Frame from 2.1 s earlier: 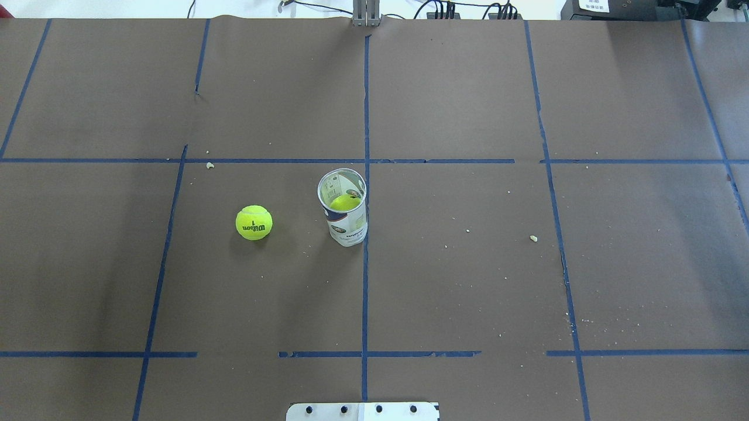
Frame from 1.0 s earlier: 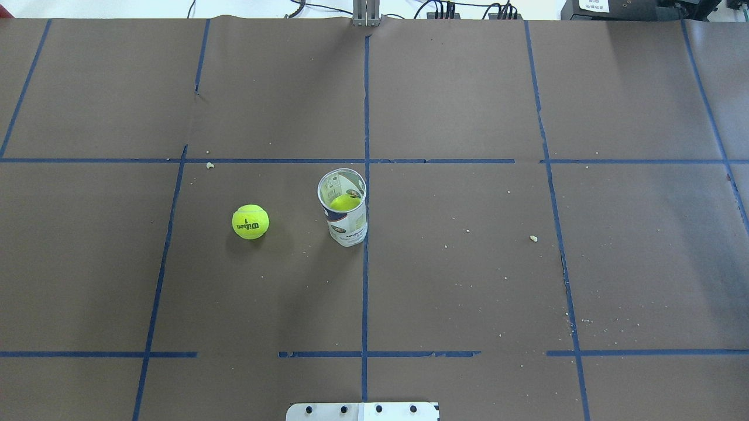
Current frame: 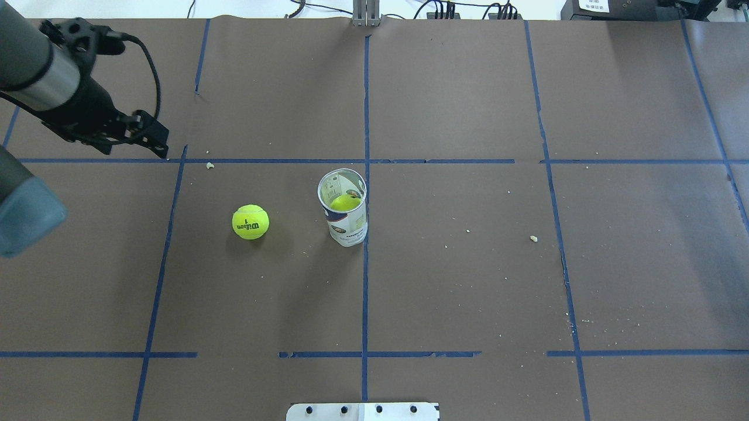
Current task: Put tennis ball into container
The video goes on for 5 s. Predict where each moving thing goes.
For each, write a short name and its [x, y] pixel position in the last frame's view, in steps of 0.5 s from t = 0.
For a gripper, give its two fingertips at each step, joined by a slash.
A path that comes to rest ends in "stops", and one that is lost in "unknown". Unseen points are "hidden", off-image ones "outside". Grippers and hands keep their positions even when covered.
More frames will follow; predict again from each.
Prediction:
yellow tennis ball: [250, 221] [250, 221] [250, 221] [250, 221] [250, 221] [249, 219] [234, 190] [219, 161] [208, 133] [266, 137] [336, 166]
robot's left gripper: [112, 150]/[163, 154] [178, 198]/[226, 197] [213, 219]/[257, 216] [222, 224]/[266, 222] [225, 221]/[267, 219] [228, 221]/[270, 219] [235, 221]/[265, 220] [211, 190]/[245, 189] [186, 135]/[229, 132] [251, 146]/[296, 137] [317, 172]/[359, 163]

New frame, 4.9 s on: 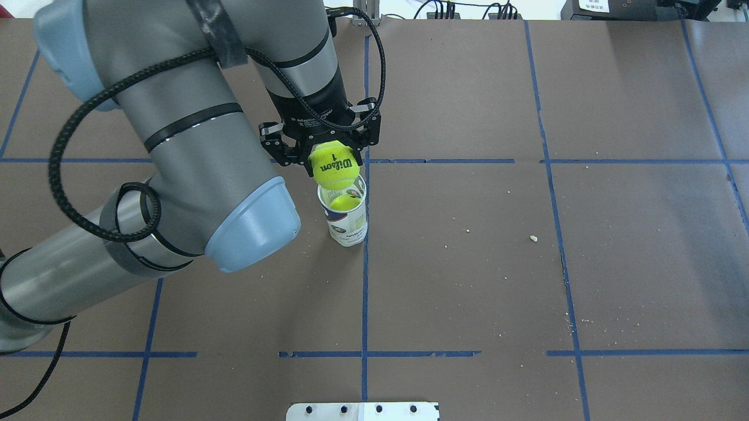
yellow tennis ball: [335, 165] [342, 170] [337, 176] [339, 183] [341, 190] [343, 196] stops
robot's left gripper: [313, 171]/[355, 161] [324, 174]/[363, 166] [318, 180]/[357, 171] [310, 178]/[365, 167] [281, 182]/[340, 171] [174, 104]/[233, 103] outside/[22, 66] outside outside outside outside

